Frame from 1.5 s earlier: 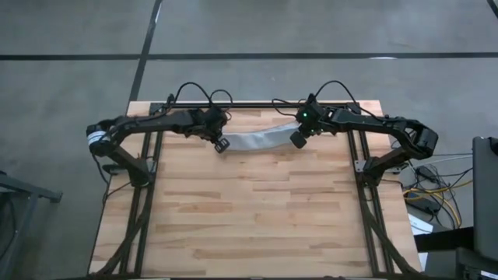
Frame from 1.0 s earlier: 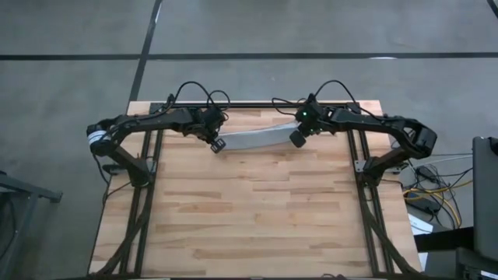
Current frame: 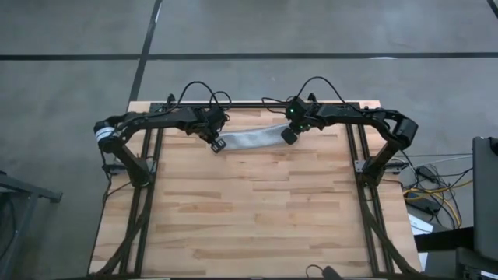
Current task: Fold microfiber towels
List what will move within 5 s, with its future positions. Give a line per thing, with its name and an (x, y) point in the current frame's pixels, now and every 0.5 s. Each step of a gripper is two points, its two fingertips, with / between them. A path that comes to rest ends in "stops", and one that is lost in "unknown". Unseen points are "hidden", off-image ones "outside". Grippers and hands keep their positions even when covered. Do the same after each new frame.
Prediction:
robot's right gripper: (292, 127)/(292, 127) (294, 128)/(294, 128) (293, 129)/(295, 127) (292, 129)/(295, 125) (286, 122)/(289, 119) (284, 132)/(286, 130) (284, 134)/(286, 133) (286, 138)/(288, 136) stops

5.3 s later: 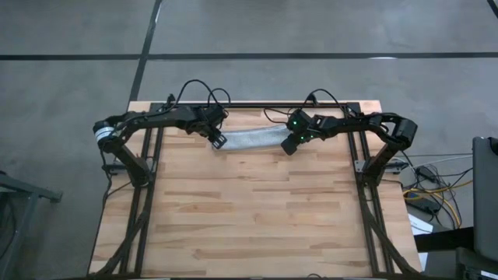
robot's left gripper: (211, 128)/(215, 133) (218, 139)/(221, 144) (217, 138)/(221, 142) (215, 138)/(221, 140) (209, 138)/(215, 140) (213, 144)/(219, 145) (210, 146)/(216, 147) (211, 150)/(217, 151) (211, 150)/(217, 151) (217, 137)/(223, 139) (213, 138)/(218, 140)
robot's right gripper: (288, 141)/(290, 139) (285, 138)/(287, 136) (283, 129)/(285, 127) (284, 121)/(286, 119) (286, 125)/(288, 123) (286, 125)/(288, 123) (286, 125)/(288, 123) (285, 128)/(287, 126) (285, 129)/(286, 127) (283, 138)/(284, 136) (281, 135)/(282, 134)

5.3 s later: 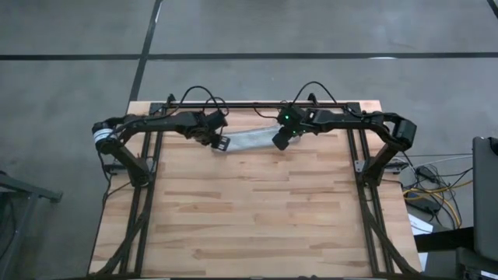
gray microfiber towel: (256, 138) (256, 138) (256, 138) (256, 138) (256, 138) (256, 138) (256, 139) (256, 141) (257, 143) (257, 151) (256, 155)
robot's left gripper: (210, 139)/(216, 142) (219, 137)/(224, 140) (219, 139)/(225, 142) (218, 145)/(224, 147) (218, 145)/(224, 147) (218, 145)/(224, 147) (218, 145)/(224, 148) (219, 147)/(225, 149) (220, 151)/(226, 154) (216, 159)/(221, 162) (219, 169)/(224, 173)
robot's right gripper: (279, 133)/(281, 131) (279, 133)/(281, 131) (280, 134)/(282, 133) (281, 135)/(282, 133) (282, 138)/(284, 136) (282, 138)/(284, 136) (285, 142)/(287, 141) (287, 146)/(289, 144) (287, 148)/(288, 146) (289, 162)/(291, 160) (289, 176)/(290, 174)

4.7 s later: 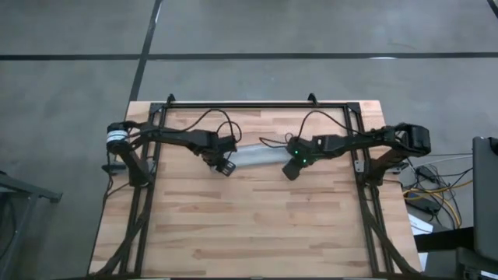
robot's left gripper: (217, 162)/(222, 166) (219, 169)/(224, 173) (223, 162)/(228, 166) (223, 152)/(229, 155) (223, 150)/(228, 153) (221, 151)/(226, 154) (219, 152)/(225, 156) (217, 160)/(222, 164) (216, 163)/(221, 167) (210, 157)/(216, 159) (207, 159)/(214, 161)
robot's right gripper: (289, 166)/(291, 164) (287, 170)/(289, 168) (288, 155)/(290, 153) (289, 149)/(291, 147) (286, 155)/(287, 153) (290, 156)/(292, 154) (292, 165)/(293, 163) (292, 173)/(294, 171) (292, 171)/(294, 169) (291, 161)/(292, 159) (290, 161)/(292, 159)

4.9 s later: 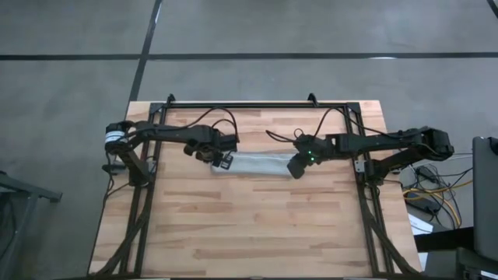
gray microfiber towel: (256, 163) (256, 163) (256, 163) (256, 163) (256, 163) (256, 163) (261, 163) (267, 162) (271, 161) stops
robot's left gripper: (208, 157)/(215, 160) (211, 162)/(217, 164) (211, 164)/(217, 167) (215, 165)/(218, 166) (216, 163)/(219, 164) (218, 164)/(218, 164) (219, 163)/(220, 163) (227, 159)/(227, 159) (237, 154)/(237, 155) (249, 152)/(249, 152) (256, 153)/(256, 153)
robot's right gripper: (290, 161)/(292, 160) (290, 161)/(292, 159) (290, 161)/(292, 159) (290, 161)/(292, 159) (290, 161)/(292, 159) (290, 161)/(292, 159) (290, 161)/(292, 159) (290, 159)/(292, 157) (289, 150)/(291, 147) (289, 139)/(290, 136) (289, 139)/(290, 136)

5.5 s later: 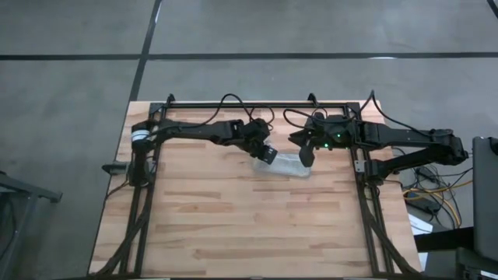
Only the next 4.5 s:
gray microfiber towel: (277, 161) (278, 161) (279, 162) (279, 162) (279, 162) (279, 162) (279, 162) (279, 162) (273, 162) (266, 163)
robot's right gripper: (289, 139)/(290, 136) (290, 140)/(291, 137) (301, 149)/(302, 147) (304, 161)/(306, 159) (306, 165)/(307, 164) (307, 169)/(309, 168) (309, 171)/(311, 171) (306, 170)/(308, 169) (298, 171)/(300, 171) (285, 172)/(287, 171)

